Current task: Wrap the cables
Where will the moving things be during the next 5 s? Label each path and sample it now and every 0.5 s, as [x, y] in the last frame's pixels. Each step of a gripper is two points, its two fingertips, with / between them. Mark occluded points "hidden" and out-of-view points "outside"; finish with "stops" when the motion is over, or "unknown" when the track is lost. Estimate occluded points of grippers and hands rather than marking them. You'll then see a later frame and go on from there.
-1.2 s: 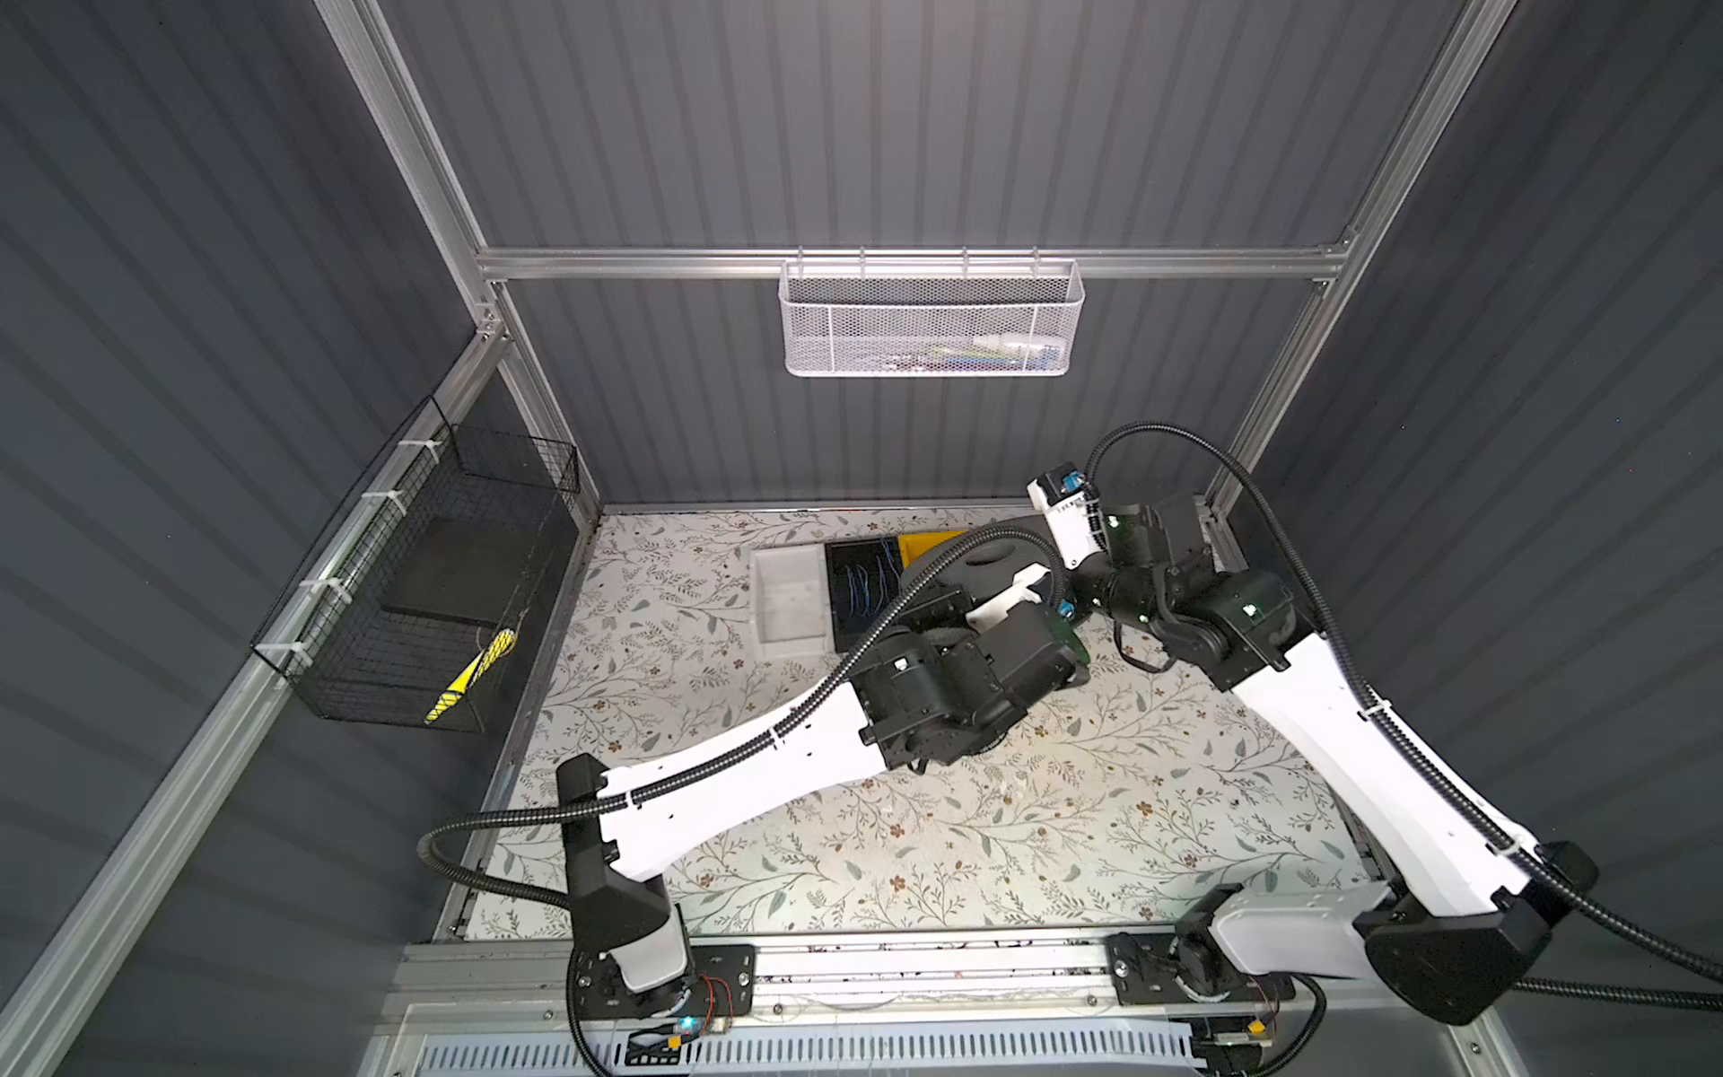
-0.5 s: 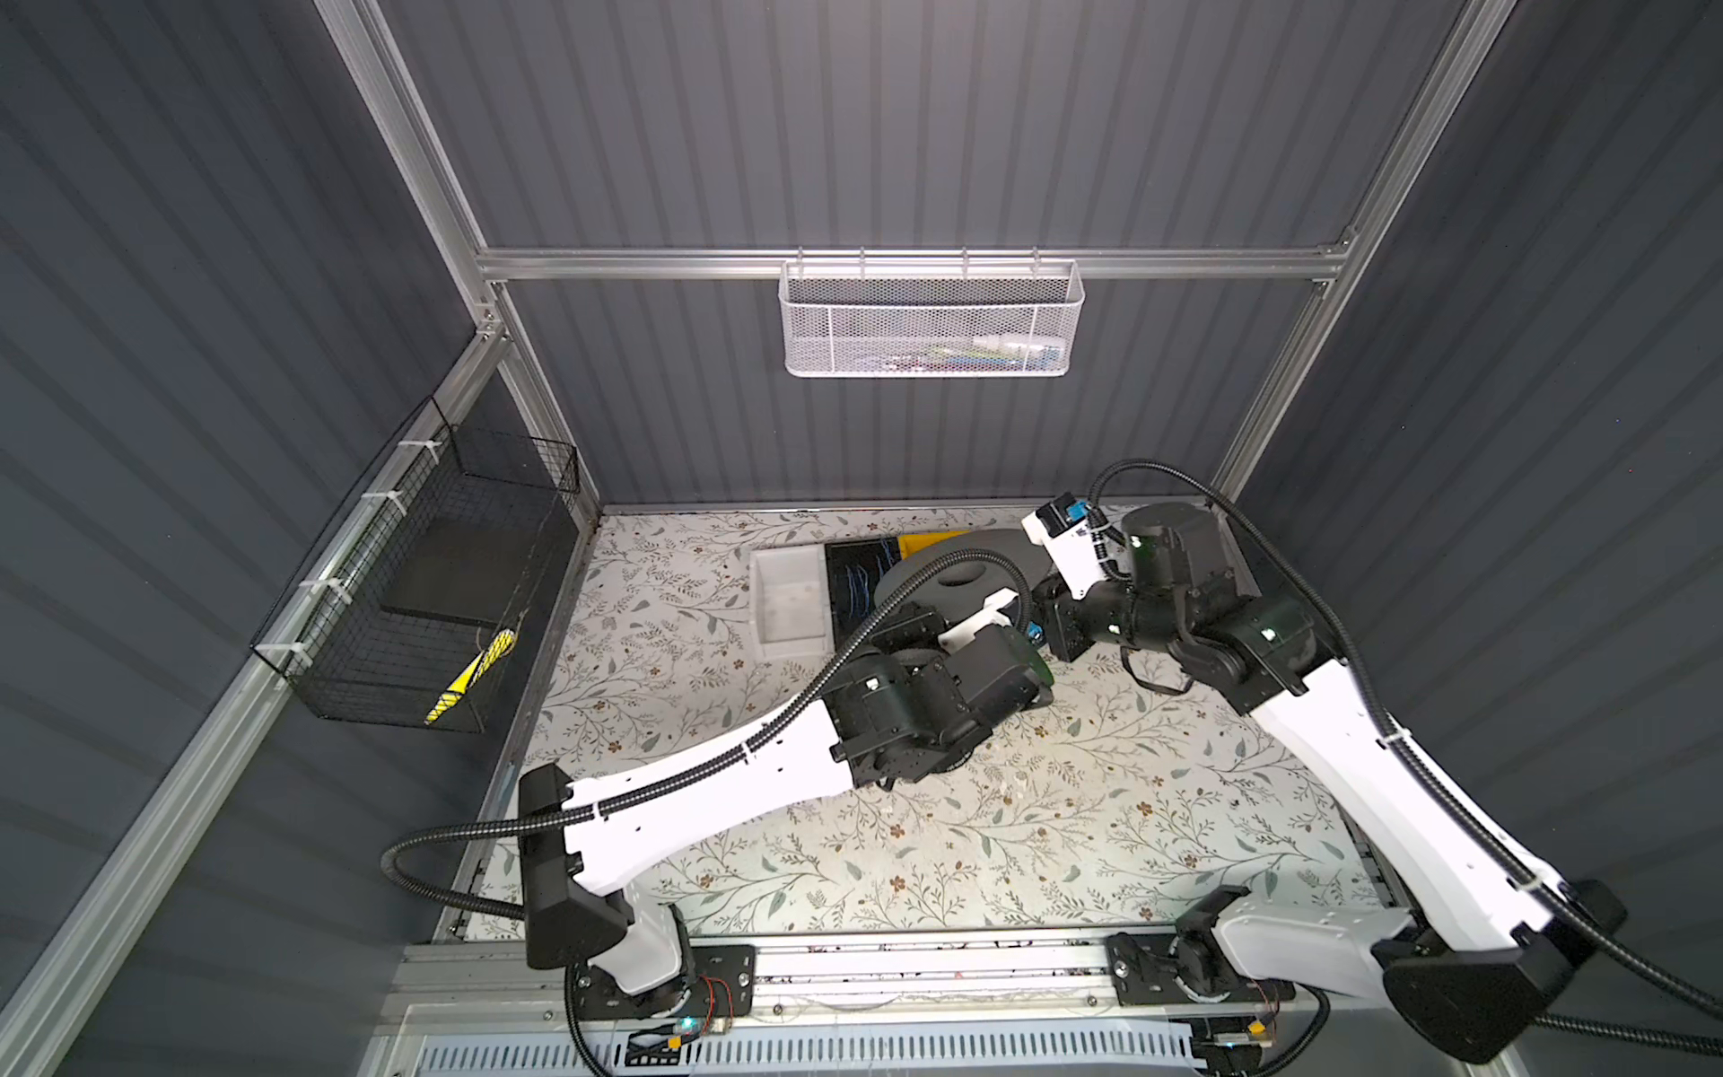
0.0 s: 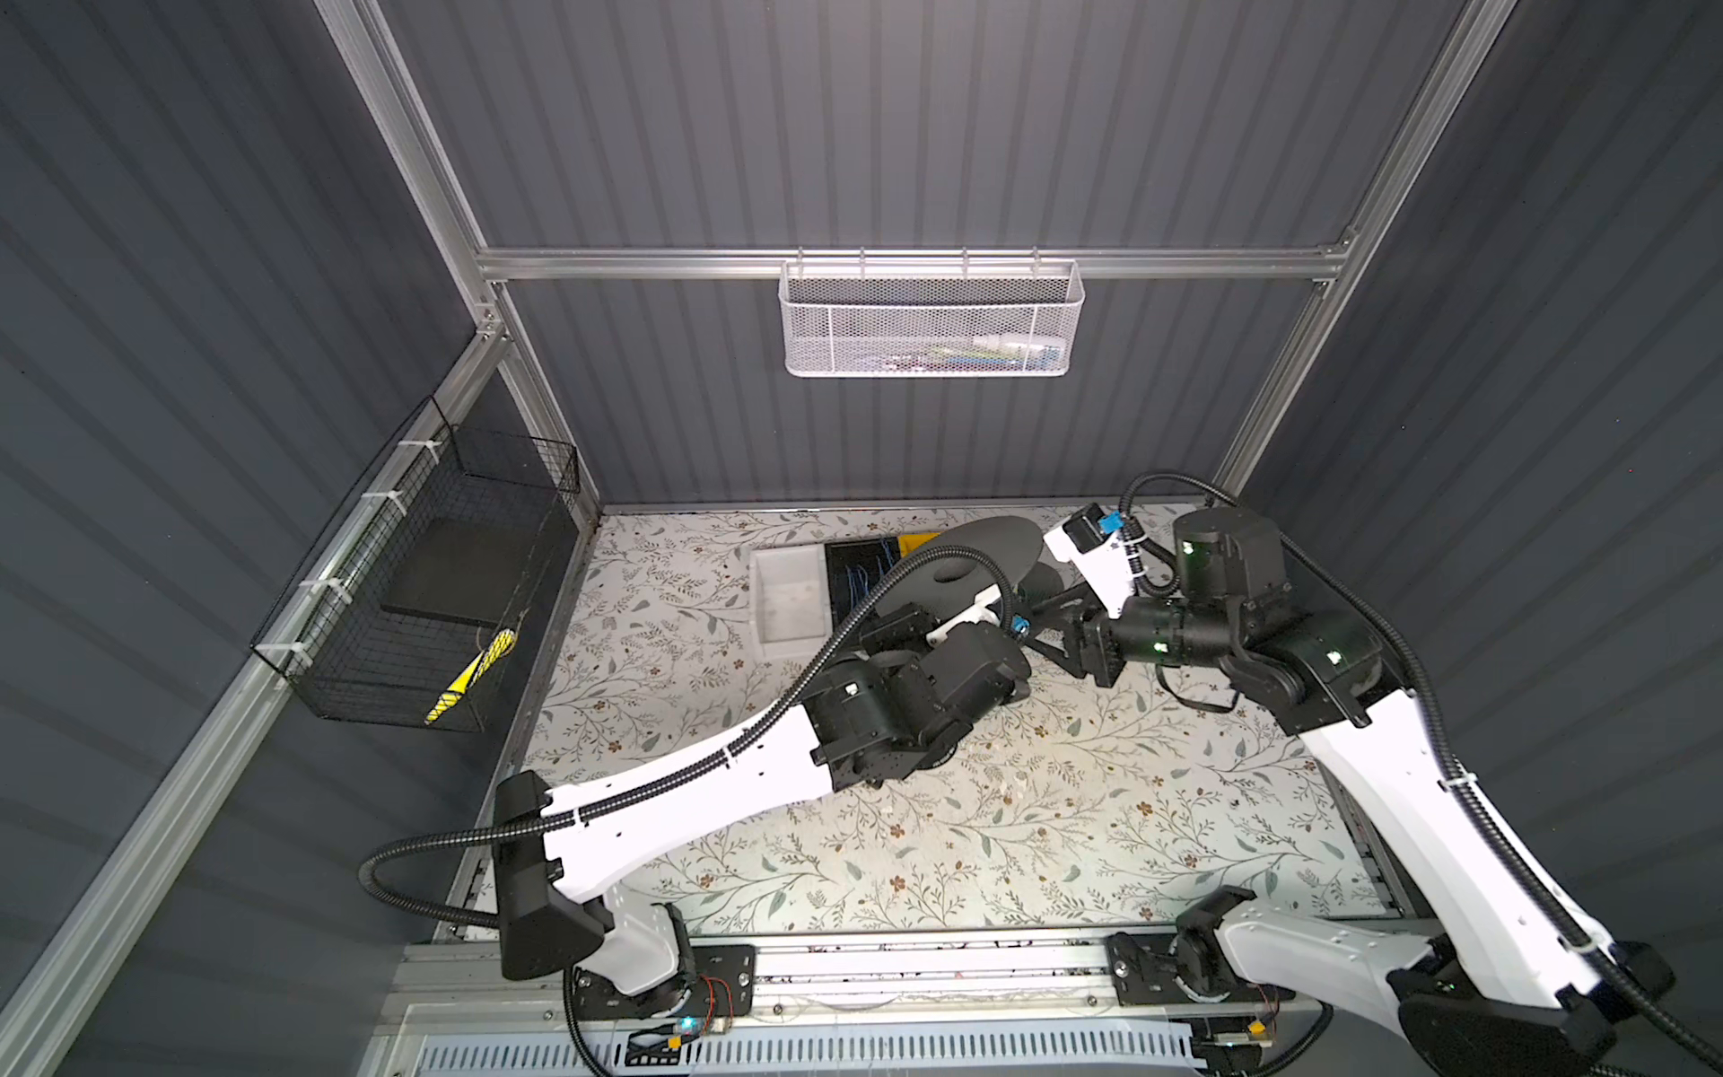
dark grey cable spool: [969, 576] [977, 611] [963, 661] [983, 708] [983, 726] [983, 743] [980, 757] [973, 750] [957, 744] stops
robot's left gripper: [912, 609]/[914, 613] [896, 627]/[899, 630] [898, 660]/[901, 663] [935, 735]/[938, 735] [942, 761]/[945, 760] [935, 781]/[937, 780] [926, 798]/[928, 797] [919, 786]/[921, 785] [901, 786]/[908, 783] [875, 790]/[905, 778] [804, 691]/[866, 684]
robot's right gripper: [1011, 627]/[1025, 610] [1064, 612]/[1081, 594] [1093, 597]/[1105, 594] [1087, 607]/[1095, 606] [1011, 664]/[1019, 664] [982, 705]/[989, 705] [977, 709]/[983, 708] [967, 713]/[973, 712] [963, 718]/[969, 717] [963, 716]/[969, 714] [995, 653]/[1045, 642]

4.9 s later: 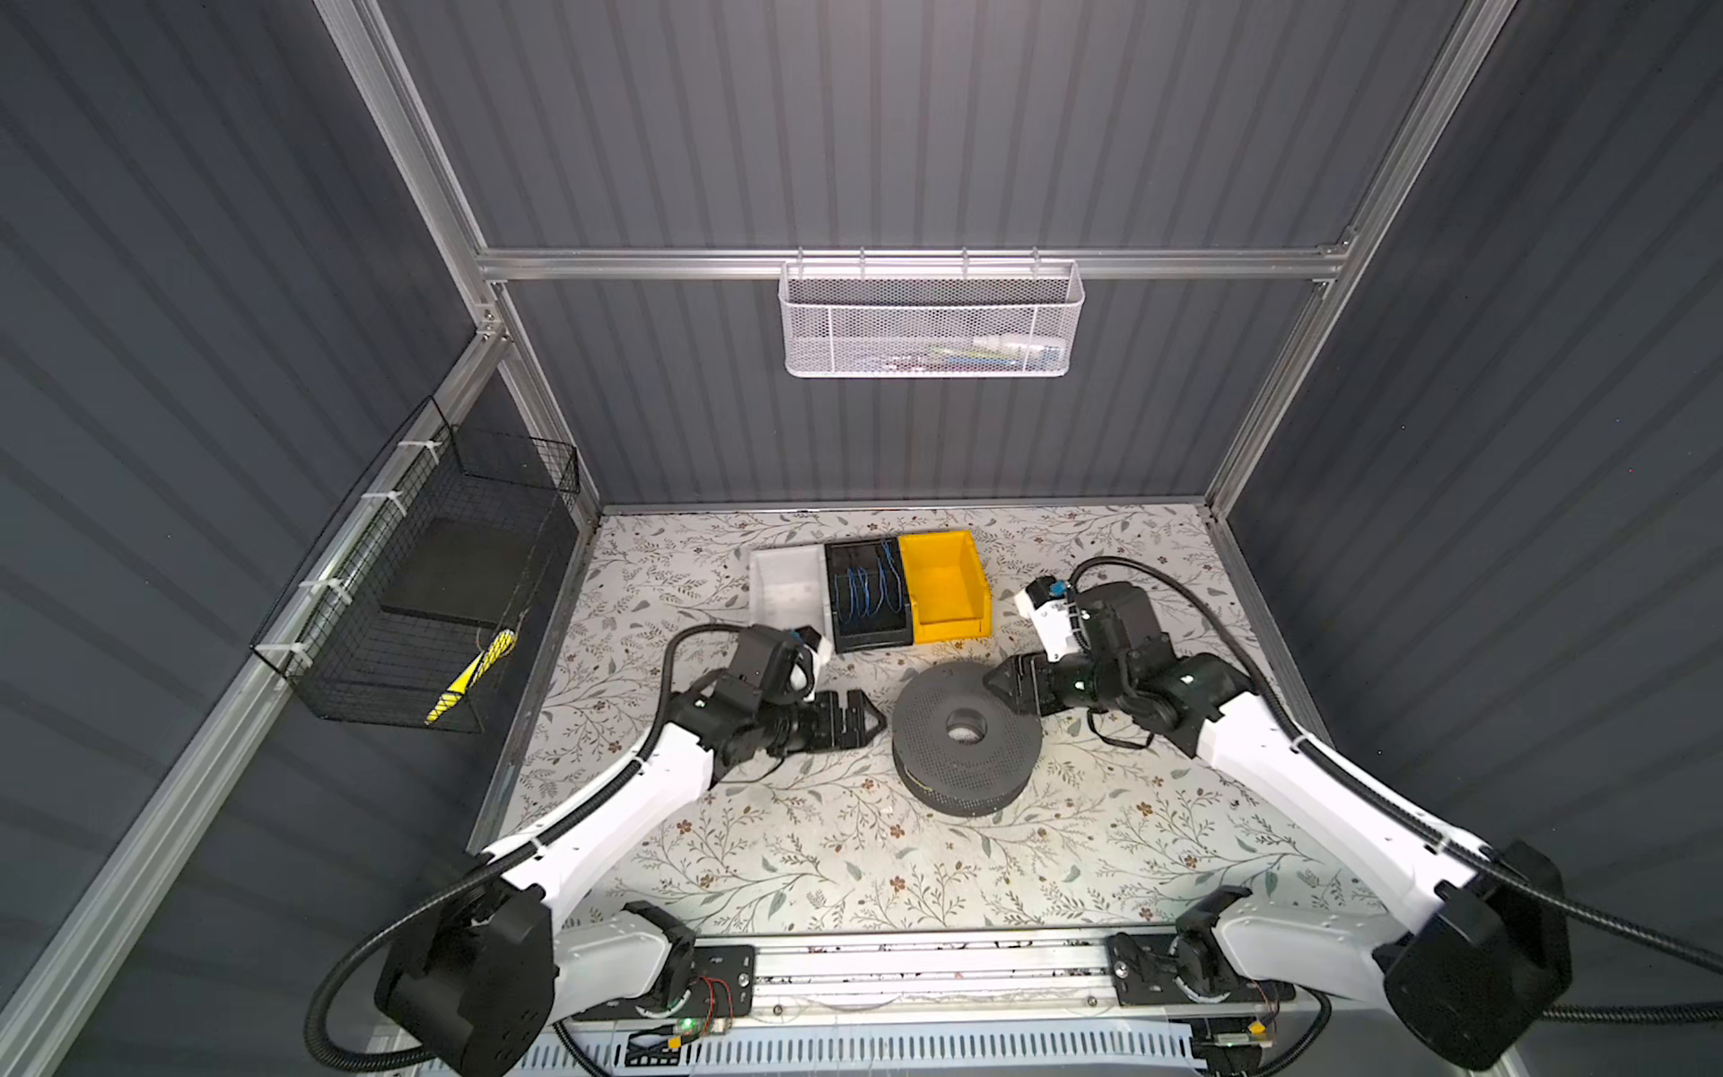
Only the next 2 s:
robot's left gripper: [828, 732]/[883, 724] [681, 662]/[751, 652] [657, 676]/[722, 669] [657, 667]/[720, 658] [656, 663]/[719, 654]
robot's right gripper: [983, 674]/[1012, 666] [1131, 607]/[1203, 613] [1143, 636]/[1209, 647] [1126, 636]/[1188, 643] [1122, 634]/[1183, 639]

